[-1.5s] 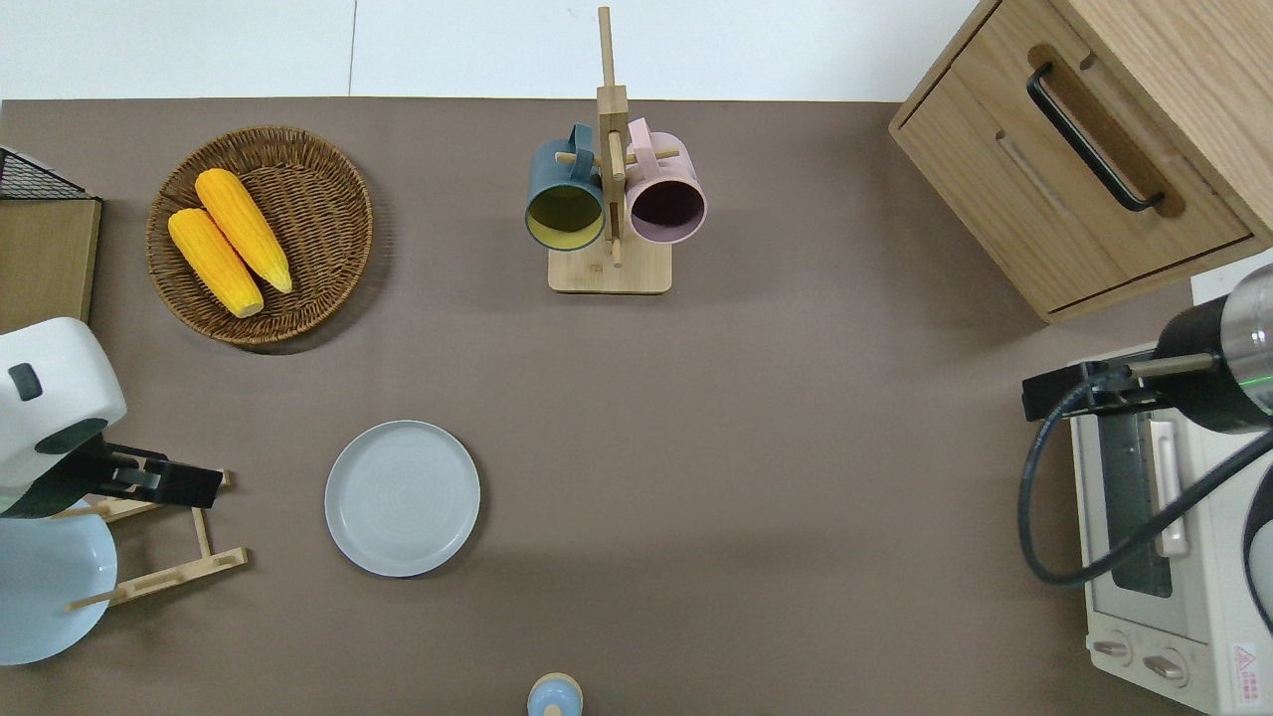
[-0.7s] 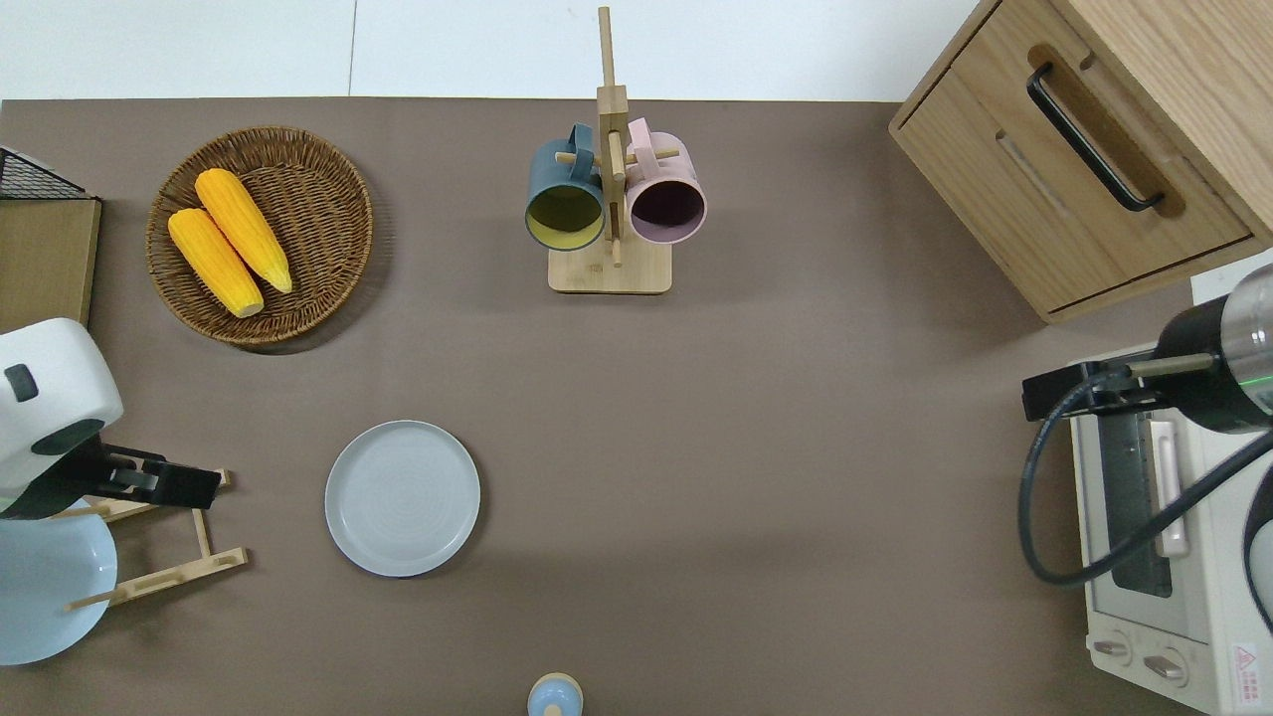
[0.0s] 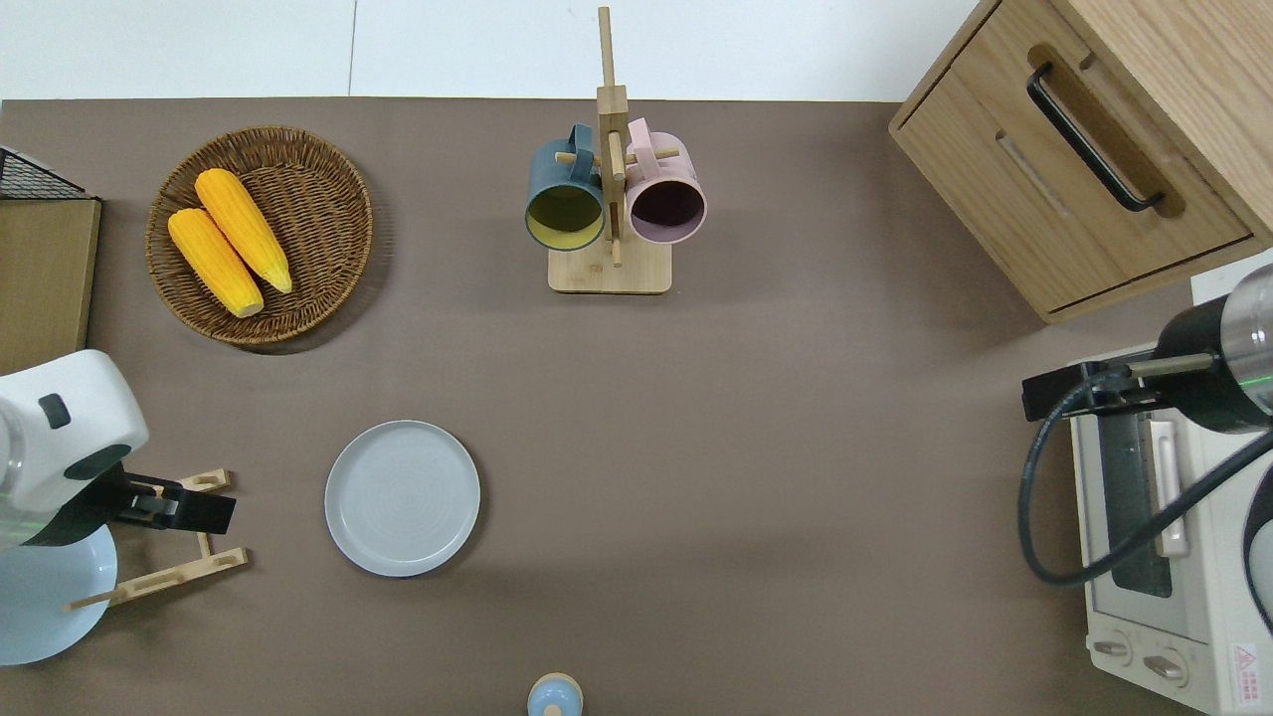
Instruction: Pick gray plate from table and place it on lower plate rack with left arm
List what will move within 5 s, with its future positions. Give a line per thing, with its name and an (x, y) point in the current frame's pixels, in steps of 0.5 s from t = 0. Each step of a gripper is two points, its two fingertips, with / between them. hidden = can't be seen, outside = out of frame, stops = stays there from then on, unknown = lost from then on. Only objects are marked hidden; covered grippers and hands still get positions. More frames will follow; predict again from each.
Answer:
robot's left gripper: (228, 520)/(128, 503) (280, 526)/(189, 515) (311, 526)/(227, 517) (329, 526)/(250, 517) (347, 521)/(273, 513) (375, 513)/(305, 507) (378, 508)/(312, 503) (355, 506)/(345, 505) (352, 503)/(349, 503) (349, 500)/(346, 500) (331, 496)/(328, 496)

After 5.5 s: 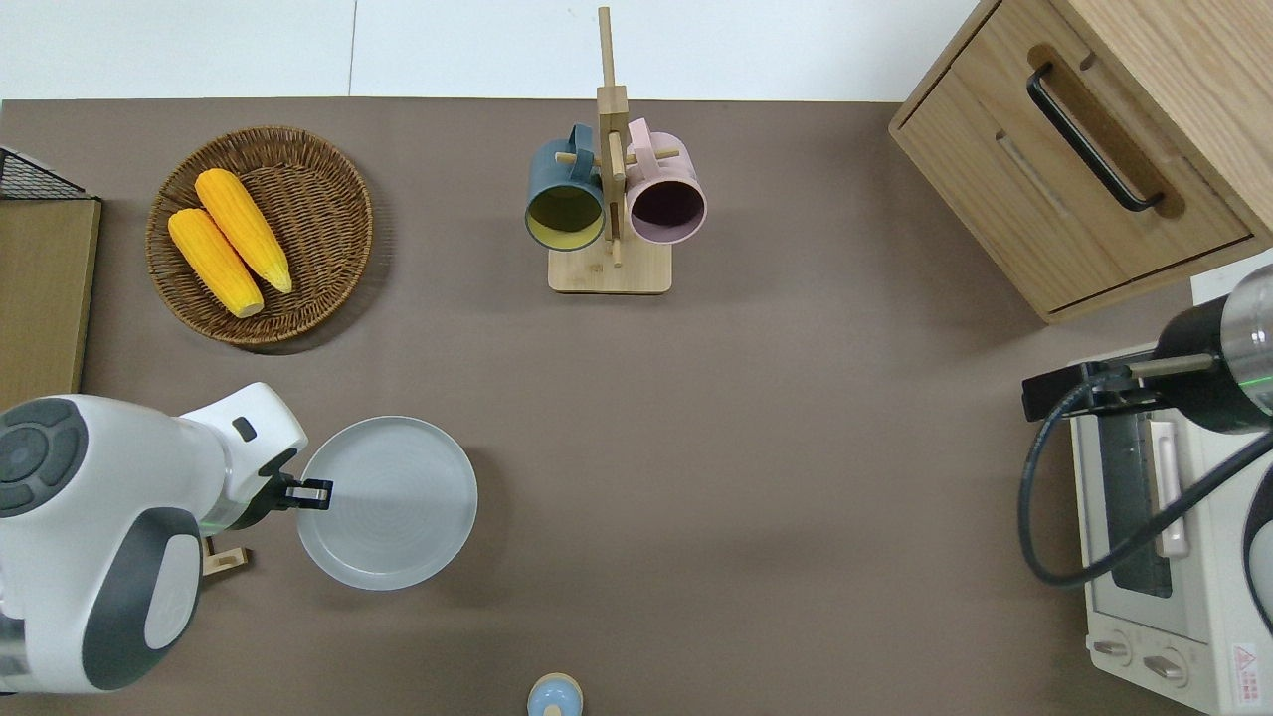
gray plate: (388, 503) (358, 498) (314, 511) (212, 523) (103, 527) (69, 522) (51, 521) (55, 518) hidden hidden hidden
robot's left gripper: (308, 499)/(305, 499) (266, 491)/(263, 491) (215, 506)/(211, 506) (101, 531)/(97, 531) outside outside outside outside outside outside (21, 584)/(17, 587)

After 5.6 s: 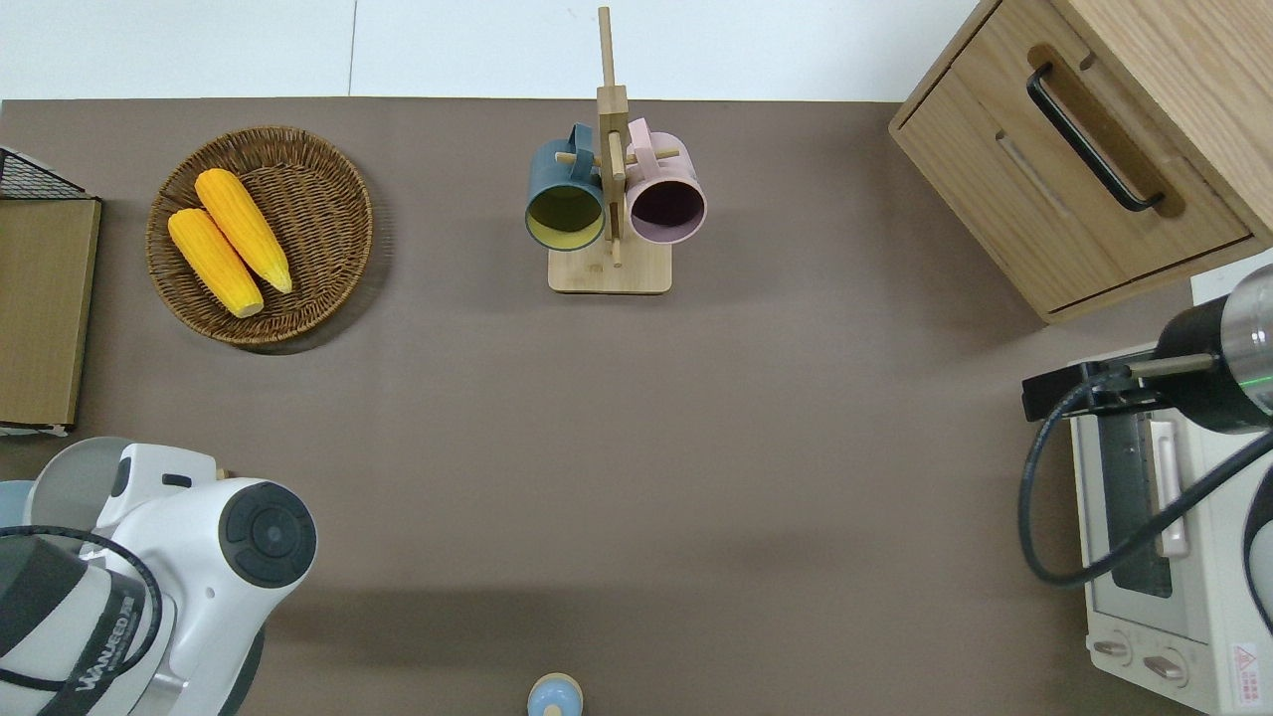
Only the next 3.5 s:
gray plate: (103, 521) (119, 533) (141, 533) stops
robot's left gripper: (48, 589)/(44, 591) (67, 599)/(64, 602) (96, 590)/(84, 599) (145, 562)/(55, 620) (172, 526)/(74, 579) (228, 495)/(128, 549) (251, 476)/(135, 501) (292, 480)/(180, 484)

